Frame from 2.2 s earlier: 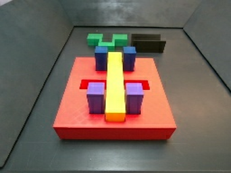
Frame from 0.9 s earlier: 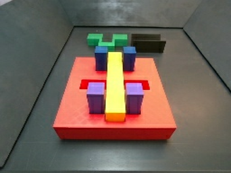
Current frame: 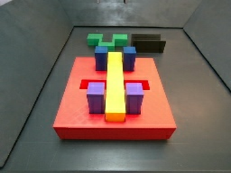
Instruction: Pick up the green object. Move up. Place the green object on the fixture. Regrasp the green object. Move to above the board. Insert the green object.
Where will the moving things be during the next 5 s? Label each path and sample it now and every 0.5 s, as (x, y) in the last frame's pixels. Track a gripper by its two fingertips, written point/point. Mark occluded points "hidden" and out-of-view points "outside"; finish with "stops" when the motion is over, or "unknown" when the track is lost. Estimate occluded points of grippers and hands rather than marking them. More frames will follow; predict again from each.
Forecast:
gripper: (124, 2)/(99, 2) (123, 6)/(98, 5) (122, 8)/(97, 7) (125, 19)/(101, 19) (125, 30)/(102, 30) (124, 37)/(102, 36) (118, 36)/(96, 36) (115, 39)/(93, 39) (119, 39)/(97, 40) (120, 41)/(98, 41) (119, 45)/(98, 45)

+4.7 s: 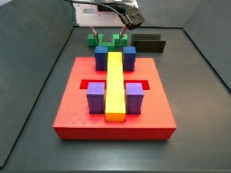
green arch-shaped block: (107, 42) (107, 42) (107, 42) (107, 42) (107, 42) (107, 41) (108, 41) (110, 40) (110, 31) (109, 31) (108, 33)
gripper: (120, 42)/(98, 43) (119, 46)/(98, 46) (118, 47)/(97, 47) (117, 49)/(96, 49) (117, 49)/(96, 48) (111, 48)/(102, 48) (113, 48)/(103, 48) (114, 48)/(104, 47) (114, 37)/(104, 36) (113, 38)/(103, 37) (112, 40)/(102, 39)

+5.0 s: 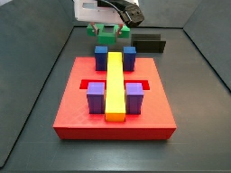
green arch-shaped block: (108, 33) (107, 35) (113, 28) (122, 25) (133, 24) (144, 23) (149, 28) (152, 34) (152, 36) stops
gripper: (112, 40)/(102, 39) (111, 42)/(101, 41) (114, 38)/(104, 37) (129, 23)/(119, 22) (141, 20)/(130, 19) (152, 22)/(140, 22) (156, 32)/(145, 32) (161, 37)/(151, 37) (168, 36)/(145, 36) (173, 24)/(148, 24) (175, 17)/(150, 15)

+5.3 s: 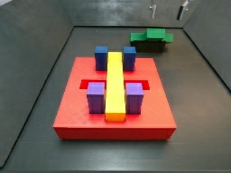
gripper: (178, 18)/(153, 17) (185, 18)/(158, 19) (185, 17)/(157, 18) (178, 14)/(151, 12) (175, 20)/(149, 19) (173, 25)/(148, 25) (170, 29)/(146, 29) (166, 33)/(143, 33) (166, 34)/(143, 34) (165, 37)/(142, 37) (161, 36)/(147, 36)

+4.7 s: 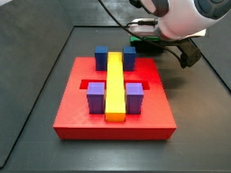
green arch-shaped block: (152, 36) (152, 36) (153, 36) (153, 35) (153, 33) hidden hidden hidden hidden (126, 0) (127, 1)
gripper: (165, 36)/(143, 36) (159, 35)/(149, 35) (160, 35)/(150, 35) (161, 35)/(150, 35) (161, 32)/(150, 32) outside outside outside outside outside outside

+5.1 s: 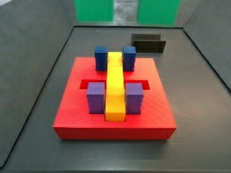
green arch-shaped block: (127, 2) (128, 25) (123, 40) (120, 51) (118, 55) (114, 56) (114, 58) (116, 63) (116, 64) (115, 66) (114, 68)
gripper: outside (139, 10)/(118, 10) (133, 30)/(113, 30) (129, 42)/(111, 42) (127, 47)/(109, 47) (123, 47)/(105, 47) (121, 49)/(103, 49) (125, 54)/(107, 55) (125, 56)/(107, 56) (123, 56)/(105, 57) (121, 61)/(104, 61)

